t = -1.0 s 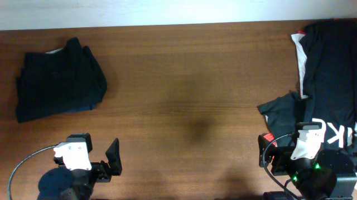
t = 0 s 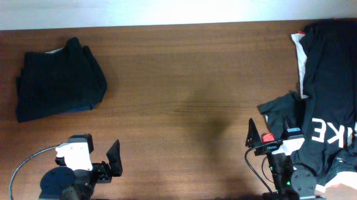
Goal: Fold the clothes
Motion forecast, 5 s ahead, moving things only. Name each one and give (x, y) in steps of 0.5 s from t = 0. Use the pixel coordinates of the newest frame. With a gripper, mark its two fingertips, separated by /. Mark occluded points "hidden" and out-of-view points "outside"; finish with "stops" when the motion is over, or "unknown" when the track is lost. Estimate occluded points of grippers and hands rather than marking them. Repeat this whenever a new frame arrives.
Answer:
robot's left gripper: (85, 144)/(118, 142) (85, 144)/(118, 142) (85, 144)/(118, 142) (84, 147)/(117, 145) (93, 134)/(122, 131) (95, 128)/(123, 127) (95, 128)/(123, 127) (97, 127)/(127, 129) stops
robot's right gripper: (251, 119)/(282, 115) (245, 123)/(274, 119) stops

